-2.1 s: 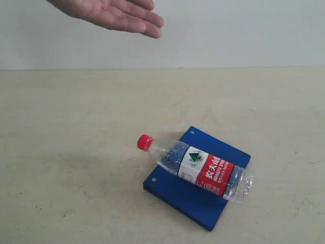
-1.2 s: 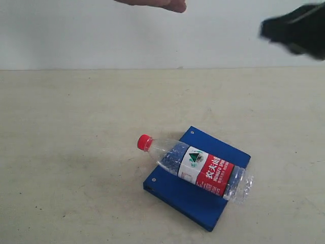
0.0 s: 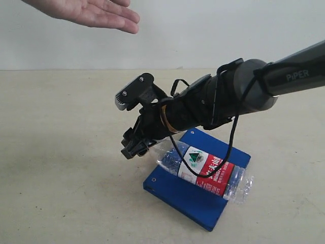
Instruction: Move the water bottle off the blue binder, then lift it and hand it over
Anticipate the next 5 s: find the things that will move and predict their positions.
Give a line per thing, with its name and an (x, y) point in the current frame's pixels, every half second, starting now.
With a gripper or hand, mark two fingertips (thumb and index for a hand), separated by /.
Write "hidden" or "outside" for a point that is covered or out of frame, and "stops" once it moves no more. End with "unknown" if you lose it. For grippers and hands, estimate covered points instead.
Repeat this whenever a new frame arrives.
clear water bottle with red label: (199, 169) (185, 197) (158, 201) (166, 204) (179, 207) (186, 209) (186, 210) (179, 209) (187, 214) (218, 196) (267, 150)
robot's right gripper: (125, 145)/(144, 125) (132, 142)/(140, 135) (149, 100)/(149, 100) (98, 92)/(130, 90) (144, 135)/(166, 144) (160, 116)/(182, 126) (192, 164)/(218, 171) (193, 163)/(220, 174) (192, 160)/(208, 168) (190, 155)/(202, 160) (296, 59)/(315, 54)

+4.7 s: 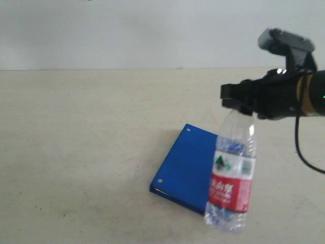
clear water bottle with red label: (232, 170) (290, 137) (312, 127) stops
robot's left gripper: outside outside outside outside outside outside outside (47, 130)/(49, 130) (116, 146)/(129, 134) (133, 158)/(149, 153) (133, 160)/(148, 155)
robot's right gripper: (223, 102)/(237, 104) (303, 65)/(322, 60) (297, 70)/outside outside (196, 95)/(198, 95) (219, 169)/(220, 170) (202, 191)/(227, 200) (213, 186)/(238, 196) (220, 186)/(246, 200) (188, 145)/(209, 158) (208, 165)/(232, 179)

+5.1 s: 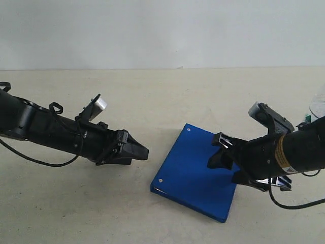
blue binder: (201, 171) (198, 171) (198, 171) (198, 171) (198, 171) (192, 168) (185, 164) (178, 159) (173, 152) (163, 144) (161, 151)
robot's left gripper: (133, 160)/(148, 155) (133, 161)/(149, 156) (132, 163)/(148, 159) (132, 165)/(148, 161) (132, 165)/(148, 161) (132, 164)/(148, 160) (133, 164)/(148, 160) (134, 161)/(149, 157) (130, 156)/(146, 152) (123, 149)/(138, 144) (143, 149)/(148, 145)
robot's right gripper: (208, 167)/(232, 181) (197, 174)/(219, 189) (193, 179)/(217, 191) (215, 199)/(241, 208) (222, 193)/(248, 207) (203, 176)/(226, 191) (173, 150)/(191, 164) (177, 143)/(193, 158) (180, 140)/(181, 140) (165, 140)/(165, 140) (168, 155)/(170, 156)

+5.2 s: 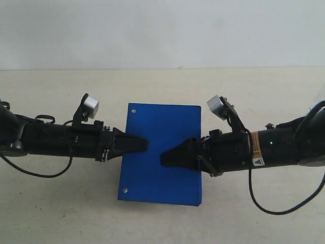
blue binder: (161, 154) (140, 136) (102, 123) (68, 79) (58, 59) (60, 37) (125, 0) (135, 0) (156, 0) (146, 1) (144, 8)
robot's left gripper: (144, 149)/(148, 147) (126, 128)/(128, 128) (96, 108)/(100, 111) (48, 74)/(55, 78) (31, 26)/(39, 28) (15, 21)/(26, 21) outside/(18, 29) outside outside stops
robot's right gripper: (161, 162)/(176, 165) (173, 201)/(183, 202) (181, 163)/(181, 163) outside outside outside outside outside outside outside outside

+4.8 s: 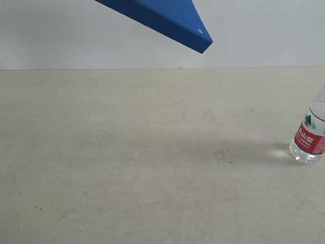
blue binder: (145, 4) (142, 15) (134, 32) (127, 48) (100, 59) (78, 76) (77, 75) (79, 70) (81, 73) (84, 72) (85, 72)
human hand: outside (102, 0)/(114, 10) (92, 10)/(110, 32) (82, 19)/(106, 53) (38, 26)/(70, 69) (13, 37)/(46, 84) (18, 31)/(50, 81) (22, 24)/(54, 75) (24, 26)/(55, 78) (26, 23)/(58, 76) (27, 21)/(59, 76)

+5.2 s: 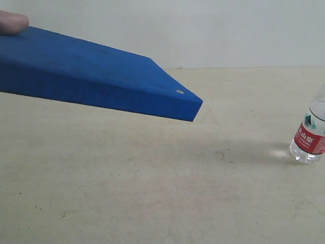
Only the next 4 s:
blue binder: (85, 73) (85, 74) (85, 81) (84, 89) (85, 88) (83, 86) (80, 86) (77, 87) (75, 87)
human hand: (26, 22)/(58, 77) (25, 21)/(58, 77) (29, 29)/(60, 85) (33, 38)/(62, 93) (34, 37)/(63, 92) (32, 35)/(60, 90) (28, 35)/(57, 90) (24, 35)/(54, 91) (22, 35)/(52, 91)

